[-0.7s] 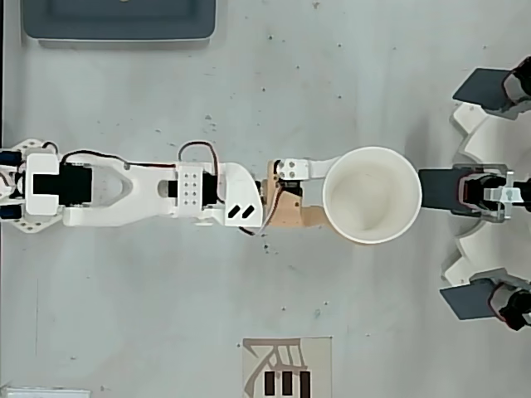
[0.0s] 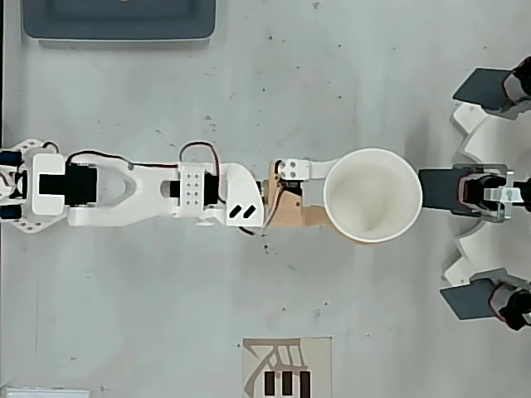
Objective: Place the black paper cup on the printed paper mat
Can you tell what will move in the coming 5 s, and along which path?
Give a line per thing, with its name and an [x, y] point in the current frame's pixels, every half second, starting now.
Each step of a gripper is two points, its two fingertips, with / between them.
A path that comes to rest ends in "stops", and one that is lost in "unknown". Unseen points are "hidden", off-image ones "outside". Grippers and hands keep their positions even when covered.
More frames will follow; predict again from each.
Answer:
black paper cup with white interior: [373, 196] [340, 195] [303, 197] [260, 201] [230, 235] [222, 271] [226, 323] [246, 361] [266, 396] [275, 396] [279, 396]
gripper: [369, 201]/[369, 198] [349, 201]/[349, 197] [303, 200]/[303, 197] [270, 208]/[271, 205] [243, 237]/[244, 234] [233, 267]/[234, 264] [235, 320]/[237, 318] [252, 381]/[253, 379] outside outside outside

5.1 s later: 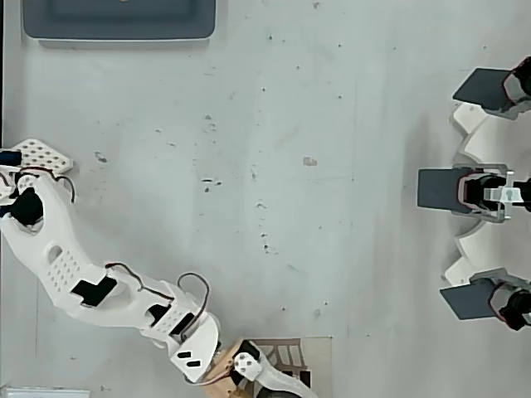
gripper: outside outside outside/[296, 395] outside/[272, 377] [208, 390]/[247, 350] [217, 325]/[242, 282] [236, 255]/[244, 222] [264, 205]/[266, 173] [323, 199]/[324, 169] [361, 200]/[361, 179] [370, 200]/[370, 190]

